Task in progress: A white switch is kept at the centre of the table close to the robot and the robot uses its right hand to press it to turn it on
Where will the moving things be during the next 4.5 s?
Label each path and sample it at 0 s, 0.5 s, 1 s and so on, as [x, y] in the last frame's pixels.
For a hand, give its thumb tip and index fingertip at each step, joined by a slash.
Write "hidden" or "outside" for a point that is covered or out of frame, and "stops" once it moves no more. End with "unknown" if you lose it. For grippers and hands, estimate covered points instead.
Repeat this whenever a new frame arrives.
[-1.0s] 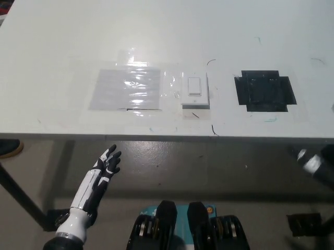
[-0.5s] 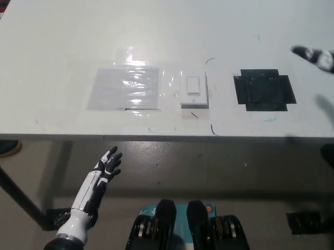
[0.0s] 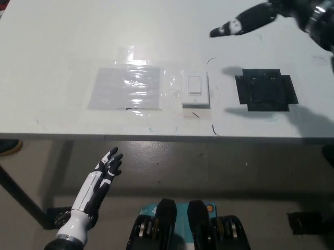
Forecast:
left hand: [120, 161]/[117, 147] [120, 161]/[116, 147] [120, 161]/[116, 147] [120, 160]/[116, 147] [120, 160]/[116, 146] [120, 159]/[116, 146] [119, 158]/[116, 145] [118, 158]/[116, 145] [120, 159]/[116, 145] [112, 156]/[117, 144]
right hand: [210, 35]/[201, 0] [189, 89]/[162, 34] [200, 104]/[171, 57] [200, 112]/[172, 67] [202, 125]/[174, 83] [204, 133]/[176, 92] [206, 133]/[177, 93] [200, 41]/[190, 0] [244, 51]/[256, 0] [260, 162]/[281, 99]

